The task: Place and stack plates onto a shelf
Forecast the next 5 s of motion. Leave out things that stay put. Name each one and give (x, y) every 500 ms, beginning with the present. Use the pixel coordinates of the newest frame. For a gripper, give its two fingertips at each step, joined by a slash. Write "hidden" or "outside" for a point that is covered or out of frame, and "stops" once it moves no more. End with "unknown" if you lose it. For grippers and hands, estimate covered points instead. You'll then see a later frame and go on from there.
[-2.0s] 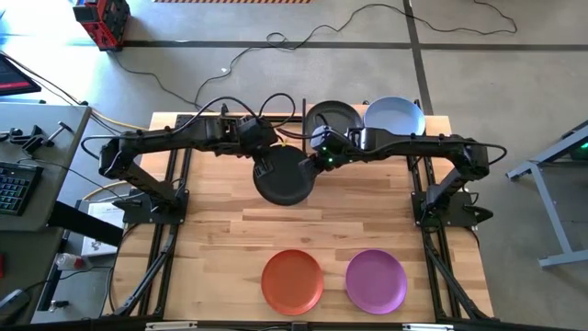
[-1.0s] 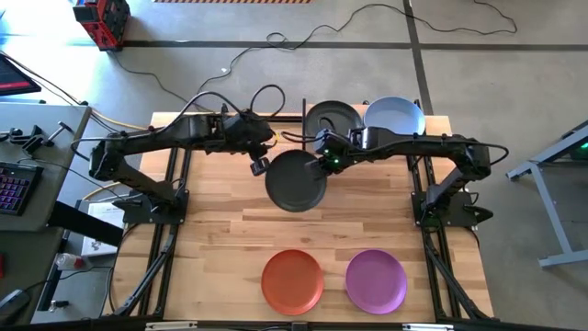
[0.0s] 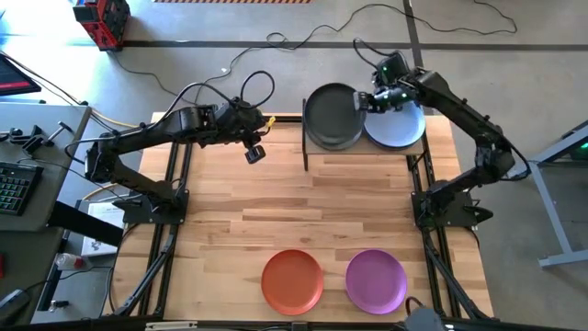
robot's left gripper: (261, 126)/(263, 131) (260, 125)/(263, 130) (260, 125)/(263, 130) (260, 125)/(263, 130) (261, 134)/(263, 139) (260, 154)/(262, 159) (262, 167)/(264, 172) (263, 179)/(266, 183) (263, 199)/(266, 204) (267, 209)/(269, 214) (268, 210)/(270, 215)
robot's right gripper: (359, 110)/(359, 110) (356, 113)/(356, 113) (356, 112)/(358, 112) (356, 104)/(360, 104) (352, 114)/(356, 113) (350, 191)/(353, 186) (361, 242)/(363, 236) (370, 257)/(370, 250) stops

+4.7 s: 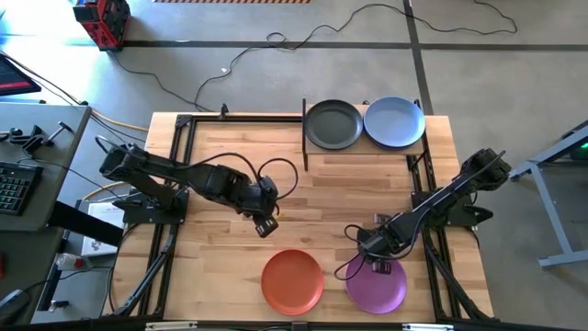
purple plate: (376, 281) (374, 283) (372, 284) (366, 290) (362, 291) (363, 280) (358, 251) (344, 197) (342, 126) (342, 102) (336, 117)
robot's left gripper: (267, 210)/(270, 214) (268, 210)/(270, 215) (268, 210)/(270, 214) (268, 210)/(270, 214) (268, 210)/(270, 214) (268, 209)/(270, 214) (268, 205)/(270, 210) (270, 182)/(272, 187) (267, 162)/(269, 167) (265, 155)/(267, 160) (265, 153)/(266, 158)
robot's right gripper: (373, 252)/(373, 246) (370, 256)/(370, 250) (371, 253)/(371, 253) (367, 261)/(367, 261) (364, 260)/(364, 260) (368, 257)/(368, 257) (368, 230)/(368, 230) (361, 174)/(361, 174) (361, 113)/(361, 113) (368, 101)/(368, 101) (366, 115)/(366, 115)

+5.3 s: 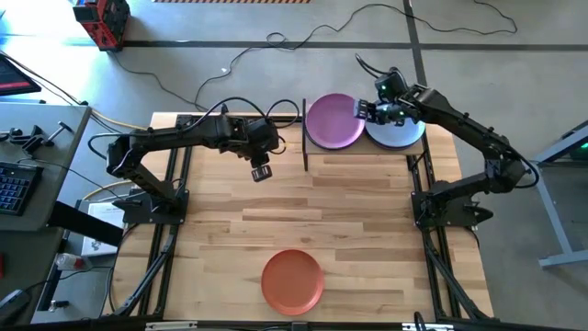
orange-red plate: (292, 282) (292, 282) (292, 282) (292, 282) (292, 282) (292, 282) (292, 282) (293, 282) (293, 282) (296, 277) (295, 249)
robot's left gripper: (265, 153)/(266, 158) (265, 153)/(266, 158) (265, 164)/(267, 169) (267, 191)/(269, 196) (283, 228)/(285, 233) (289, 247)/(291, 252) (288, 249)/(290, 253) (288, 247)/(290, 252) (289, 250)/(290, 254) (291, 250)/(291, 250) (289, 222)/(289, 222)
robot's right gripper: (363, 118)/(363, 118) (360, 117)/(364, 118) (365, 114)/(370, 115) (368, 123)/(371, 122) (366, 133)/(369, 132) (365, 145)/(368, 144) (364, 150)/(367, 148) (364, 150)/(367, 148) (364, 150)/(367, 147) (364, 150)/(367, 147) (367, 137)/(371, 135)

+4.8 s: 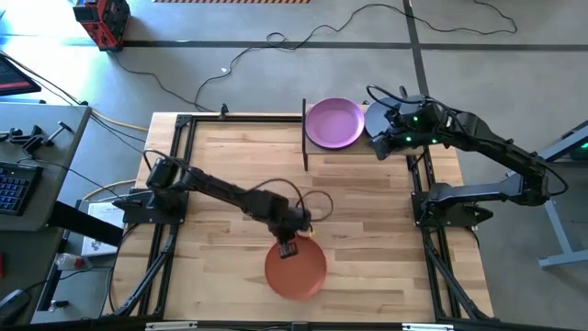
orange-red plate: (296, 268) (295, 222) (285, 198) (274, 179) (266, 179) (270, 167) (278, 157) (285, 150) (289, 150) (293, 148) (308, 127)
robot's left gripper: (291, 238)/(291, 238) (286, 194)/(286, 194) (269, 156)/(269, 156) (264, 150)/(264, 150) (255, 152)/(255, 152) (257, 140)/(257, 140) (264, 128)/(264, 128) (268, 124)/(268, 124) (271, 122)/(271, 123) (275, 125)/(277, 130) (277, 112)/(280, 119)
robot's right gripper: (365, 144)/(368, 142) (361, 131)/(367, 129) (351, 133)/(356, 132) (346, 136)/(352, 135) (344, 134)/(350, 133) (330, 130)/(335, 130) (316, 140)/(321, 138) (311, 145)/(316, 143) (315, 144)/(315, 144) (316, 146)/(316, 146) (327, 132)/(327, 132)

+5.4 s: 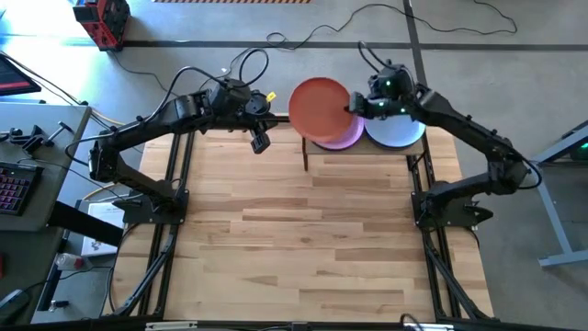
orange-red plate: (321, 109) (325, 112) (330, 115) (334, 118) stops
robot's left gripper: (274, 116)/(277, 123) (274, 116)/(276, 123) (274, 116)/(276, 123) (273, 117)/(276, 123) (273, 117)/(276, 123) (273, 117)/(276, 124) (271, 119)/(274, 125) (261, 130)/(264, 136) (247, 137)/(250, 142) (243, 153)/(245, 158) (242, 173)/(242, 178)
robot's right gripper: (344, 110)/(344, 110) (361, 113)/(361, 113) (359, 117)/(359, 117) (358, 117)/(358, 117) (353, 117)/(359, 119) (360, 114)/(365, 115) (351, 135)/(357, 136) (348, 145)/(354, 143) (378, 134)/(382, 129) (371, 162)/(372, 157) (367, 177)/(367, 172)

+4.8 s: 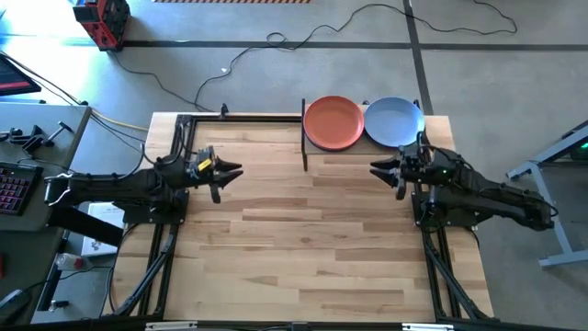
orange-red plate: (334, 122) (334, 122) (334, 122) (334, 122) (334, 122) (334, 122) (335, 122) (334, 122) (327, 120) (321, 120) (316, 120)
light blue plate: (394, 122) (394, 122) (394, 122) (394, 122) (394, 122) (394, 122) (395, 119) (392, 113) (386, 112) (380, 113) (375, 113)
wooden shelf with black frame: (365, 131) (365, 131) (365, 131) (365, 131) (365, 131) (365, 131) (365, 131) (363, 131) (356, 130) (350, 130) (345, 130)
robot's left gripper: (243, 166)/(244, 171) (241, 179)/(242, 184) (241, 181)/(242, 185) (239, 187)/(240, 191) (239, 186)/(240, 190) (237, 180)/(237, 184) (232, 175)/(232, 179) stops
robot's right gripper: (370, 170)/(371, 164) (364, 183)/(363, 178) (363, 186)/(362, 182) (362, 190)/(362, 186) (363, 190)/(362, 185) (371, 183)/(370, 178) (371, 183)/(369, 178) (442, 131)/(442, 135) (424, 127)/(426, 130) (419, 129)/(424, 131) (400, 137)/(406, 136)

